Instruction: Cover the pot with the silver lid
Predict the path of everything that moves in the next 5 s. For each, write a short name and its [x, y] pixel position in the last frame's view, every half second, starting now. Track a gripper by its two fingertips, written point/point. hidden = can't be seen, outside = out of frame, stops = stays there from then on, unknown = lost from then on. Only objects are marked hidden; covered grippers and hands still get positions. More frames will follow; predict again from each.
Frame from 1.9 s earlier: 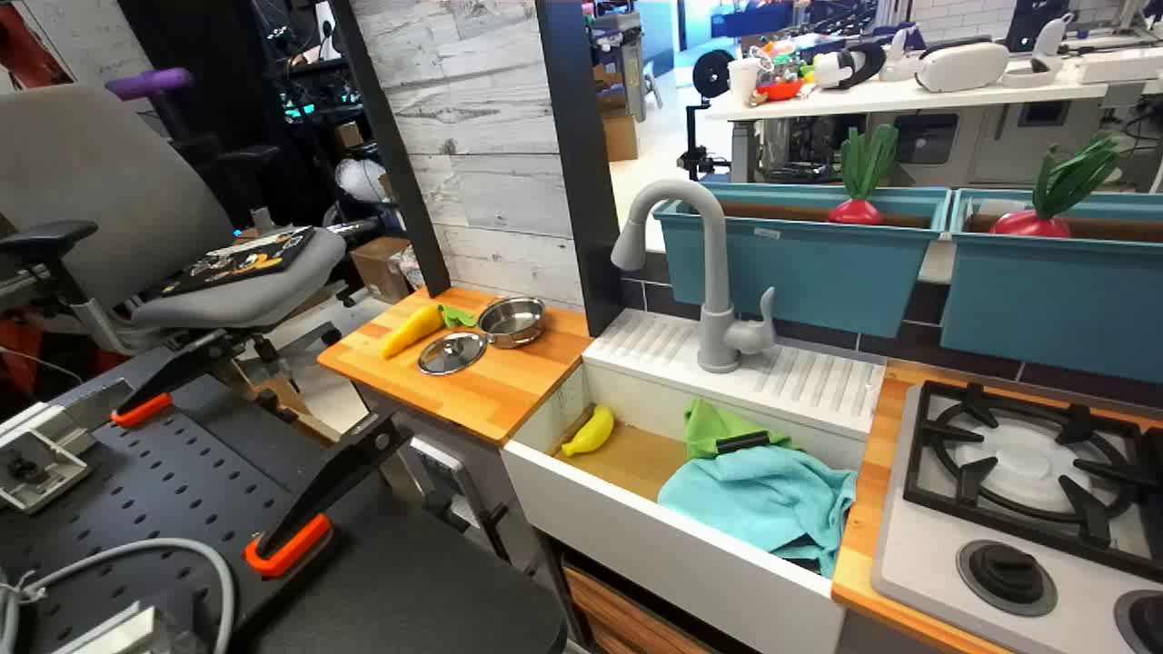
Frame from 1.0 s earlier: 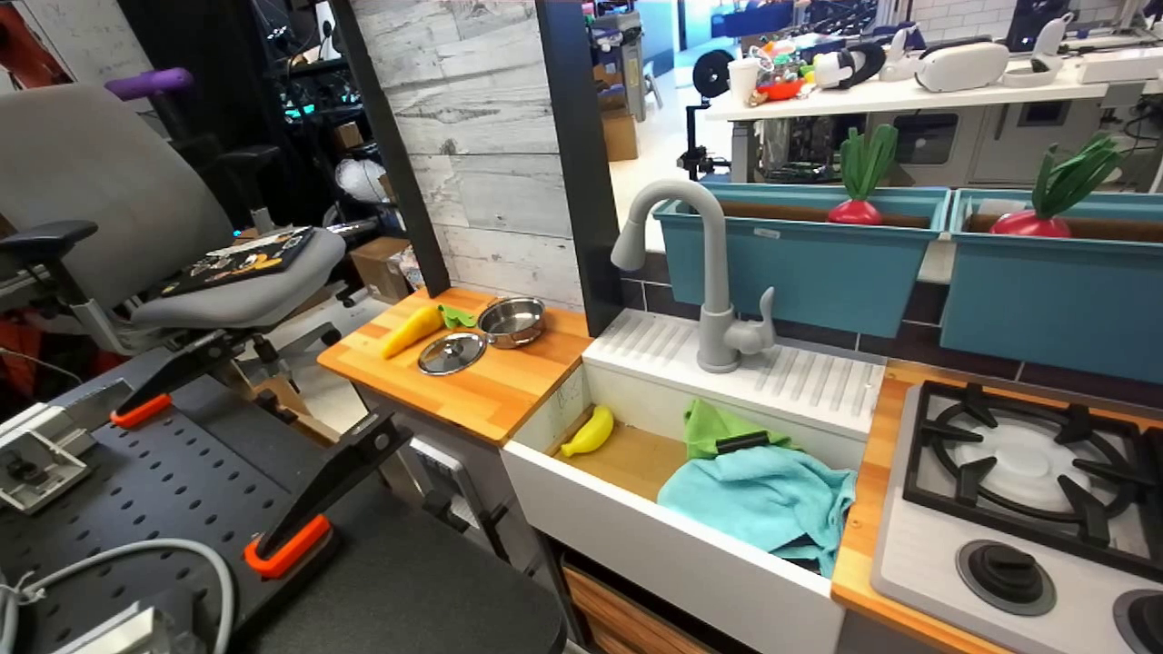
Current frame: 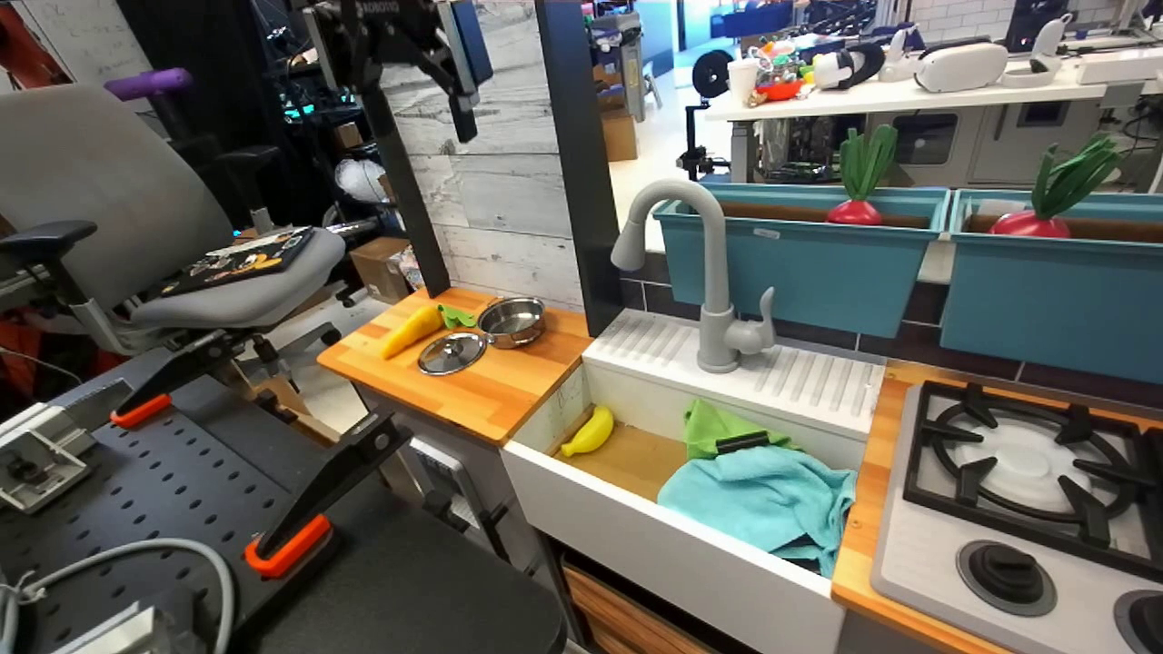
gripper: [467, 139]/[391, 135] [467, 165]/[392, 158] [460, 179]/[386, 171] [433, 229]/[368, 226] [418, 275]/[362, 275] [449, 305]/[396, 303] [463, 325]/[409, 324] [469, 334]/[416, 332] [469, 344]/[416, 342] stops

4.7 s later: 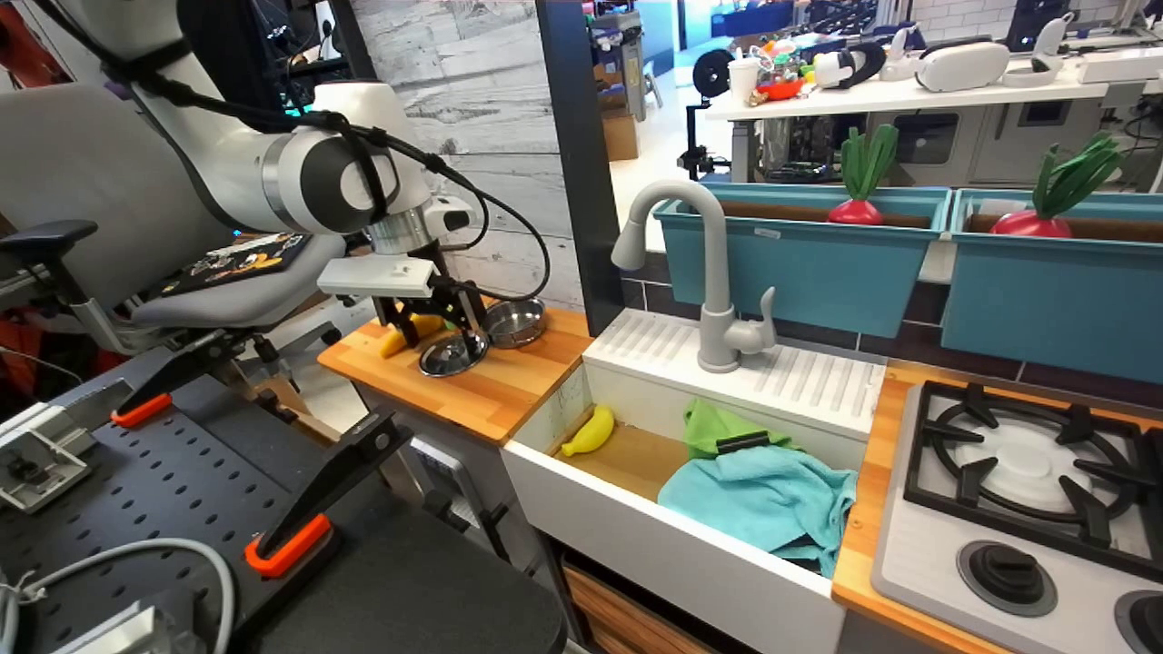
silver pot lid: [454, 354] [454, 354] [454, 354] [454, 354] [454, 354] [454, 354] [453, 354] [447, 350] [445, 343] [443, 336] [450, 323]
gripper: [470, 346]/[417, 344] [471, 347]/[417, 344] [476, 340]/[422, 337] [471, 340]/[417, 337] [463, 341]/[409, 338] [466, 343]/[412, 340] [469, 349]/[420, 346] [461, 348]/[442, 346] [457, 345]/[446, 345] [449, 345]/[437, 345] [454, 317]/[442, 318]

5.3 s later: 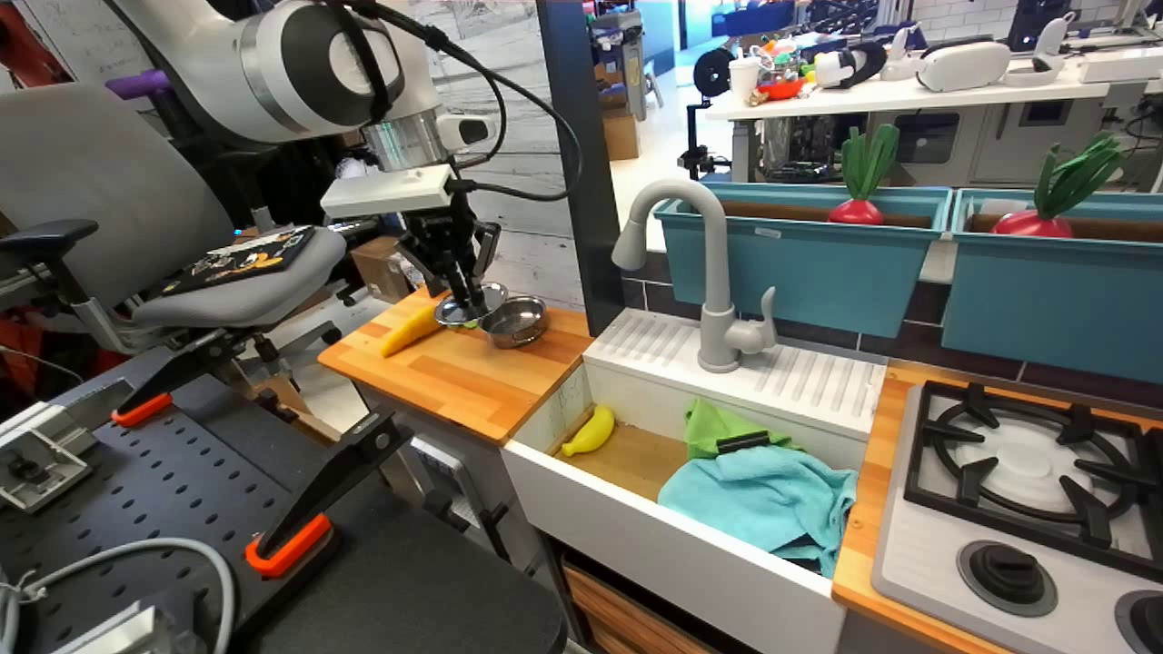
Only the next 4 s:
silver pot lid: [471, 305] [489, 295] [501, 307] stops
gripper: [477, 299]/[464, 300] [497, 291]/[484, 292] [504, 303]/[491, 304] [505, 313]/[493, 313] [504, 316]/[492, 316] [511, 309]/[500, 309] [519, 303]/[497, 304] [530, 297]/[481, 298] [514, 279]/[462, 281]

